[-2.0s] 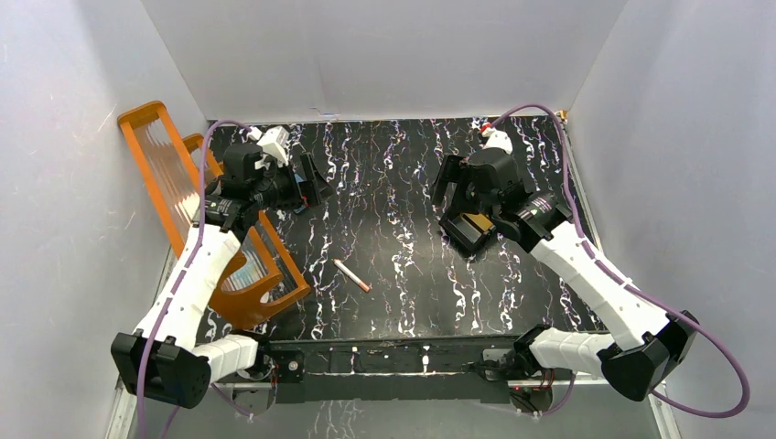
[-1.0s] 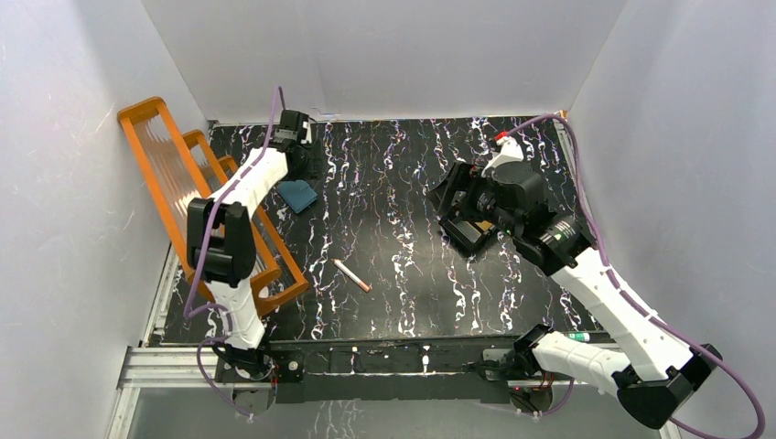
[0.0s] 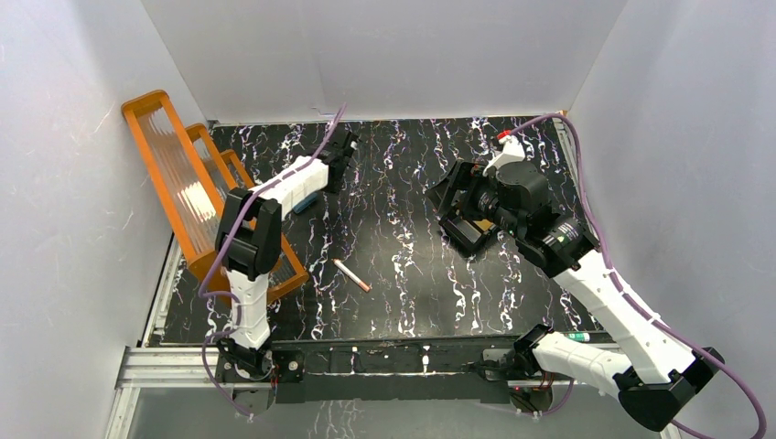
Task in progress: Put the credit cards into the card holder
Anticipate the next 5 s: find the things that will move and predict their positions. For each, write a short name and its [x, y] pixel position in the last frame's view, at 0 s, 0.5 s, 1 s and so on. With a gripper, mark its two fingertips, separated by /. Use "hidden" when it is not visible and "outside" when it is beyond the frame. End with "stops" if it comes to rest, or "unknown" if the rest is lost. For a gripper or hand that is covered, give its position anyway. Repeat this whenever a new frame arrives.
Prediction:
blue card holder: [303, 199] [298, 192] [295, 188] [299, 188] [322, 198] [371, 229] [413, 255] [415, 259] [418, 265] [415, 268] [413, 270]
robot's left gripper: [307, 183]/[324, 189] [324, 174]/[337, 181] [314, 182]/[324, 192] [303, 193]/[306, 196] [352, 193]/[354, 195] [396, 212]/[398, 213] [406, 246]/[408, 246] [409, 247]/[411, 247] [404, 257]/[406, 257] [400, 263]/[402, 263] [400, 263]/[402, 263]
robot's right gripper: [427, 191]/[458, 195] [432, 191]/[463, 195] [441, 189]/[472, 193] [446, 187]/[478, 191] [442, 194]/[474, 199] [436, 207]/[465, 215] [431, 230]/[444, 239] [423, 236]/[436, 248] [420, 251]/[435, 261] [416, 262]/[428, 271] [413, 262]/[425, 271]

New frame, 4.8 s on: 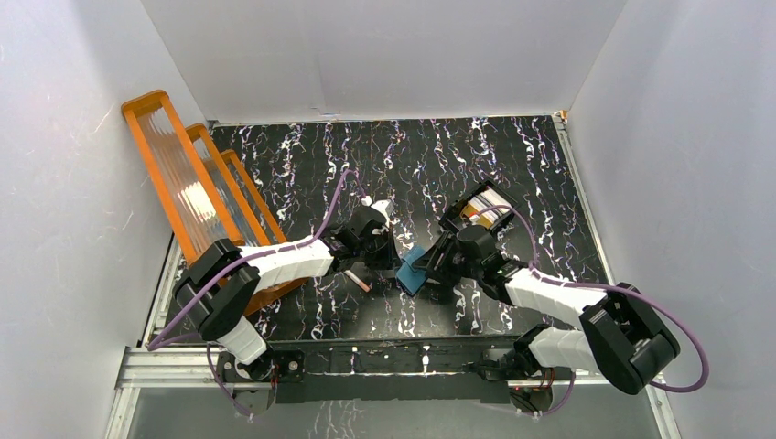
robot's right gripper: [414, 263]/[425, 272] [414, 265]/[426, 274] [413, 264]/[422, 273] [408, 262]/[414, 270] [405, 253]/[408, 259] [410, 263]/[419, 275] [407, 264]/[413, 273] [408, 266]/[411, 271] [411, 269]/[411, 269] [412, 248]/[412, 248] [427, 269]/[437, 276]

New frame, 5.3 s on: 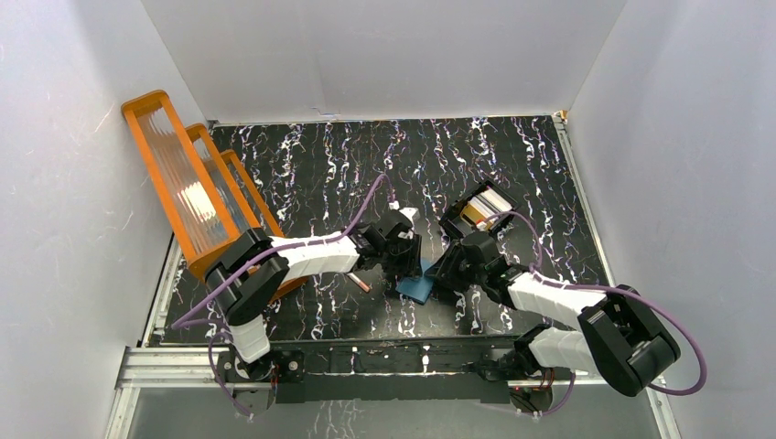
blue card holder: [417, 281] [417, 281] [418, 281] [419, 280] [423, 276] [431, 272] [426, 273] stops
robot's left gripper: [409, 272]/[421, 274] [409, 272]/[424, 276] [414, 272]/[417, 273] [397, 268]/[399, 269] [410, 260]/[412, 260] [418, 255]/[420, 255] [390, 264]/[392, 264] [375, 274]/[378, 274] [374, 274]/[377, 275] [378, 261]/[396, 263] [382, 270]/[406, 273]
robot's right gripper: [427, 272]/[436, 279] [432, 273]/[432, 273] [432, 274]/[432, 274] [434, 276]/[434, 276] [431, 249]/[448, 257] [433, 255]/[445, 260] [436, 264]/[444, 268] [436, 263]/[442, 266] [436, 262]/[439, 264] stops

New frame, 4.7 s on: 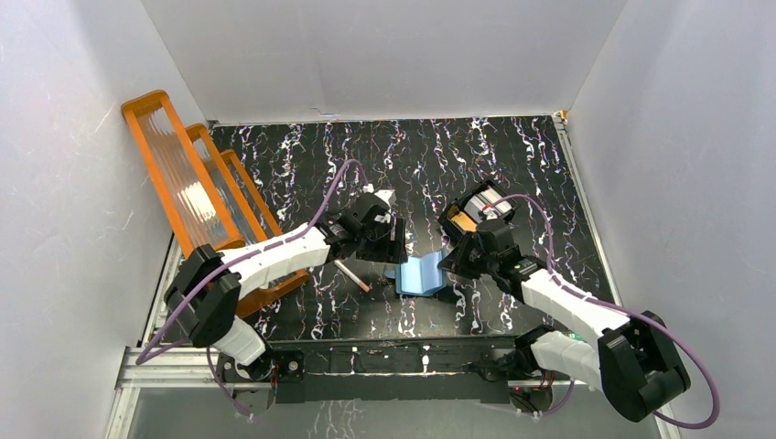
robot's left gripper: [382, 257]/[406, 259] [381, 272]/[405, 275] [383, 272]/[405, 274] [396, 275]/[401, 274] [404, 271]/[411, 270] [405, 271]/[406, 271] [402, 272]/[404, 272] stops
robot's right gripper: [440, 264]/[441, 264] [442, 263]/[442, 263] [448, 270]/[448, 270] [451, 273]/[451, 273] [451, 274]/[451, 274] [444, 261]/[458, 267] [428, 238]/[438, 245] [406, 250]/[414, 256] [404, 252]/[412, 257] [428, 273]/[432, 275] [431, 271]/[438, 273]

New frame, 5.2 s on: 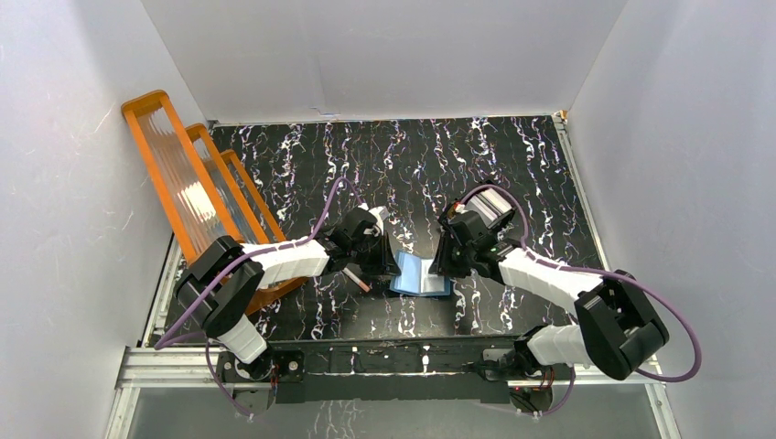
robot's right gripper: [430, 270]/[438, 272] [425, 245]/[436, 245] [461, 209]/[479, 204] [474, 214]/[492, 205] [476, 210]/[494, 200] [483, 206]/[496, 199] [487, 203]/[495, 199] [490, 197]/[490, 197] [479, 195]/[479, 195] [439, 221]/[439, 221] [427, 251]/[427, 251]

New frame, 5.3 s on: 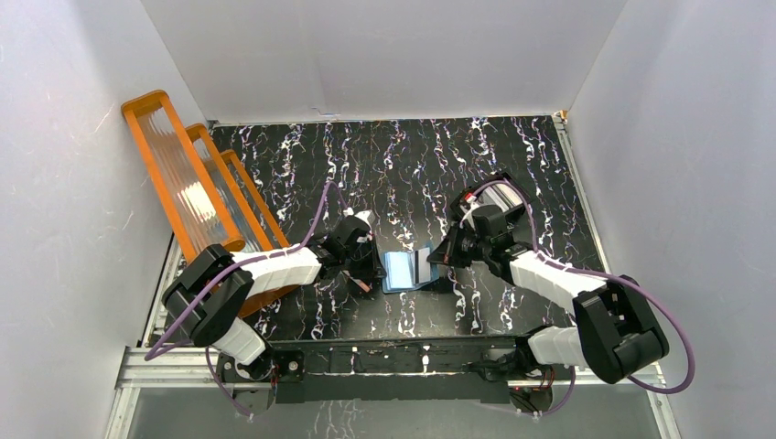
blue card holder: [411, 270] [412, 270] [412, 269] [413, 270] [415, 270] [416, 270] [418, 271] [420, 273] [423, 274] stops
robot's left gripper: [383, 273]/[385, 273] [382, 274]/[384, 274] [384, 274]/[386, 273] [384, 274]/[386, 273] [384, 273]/[386, 273] [385, 274]/[387, 273] [388, 274]/[390, 274] [389, 276]/[391, 276] [393, 276]/[397, 275] [402, 275]/[410, 273] [405, 275]/[410, 274]
robot's right gripper: [429, 258]/[429, 258] [427, 258]/[427, 258] [428, 252]/[428, 252] [428, 257]/[428, 257] [429, 263]/[429, 263] [427, 264]/[427, 264] [418, 262]/[418, 262] [412, 263]/[418, 264] [422, 266]/[424, 266] stops

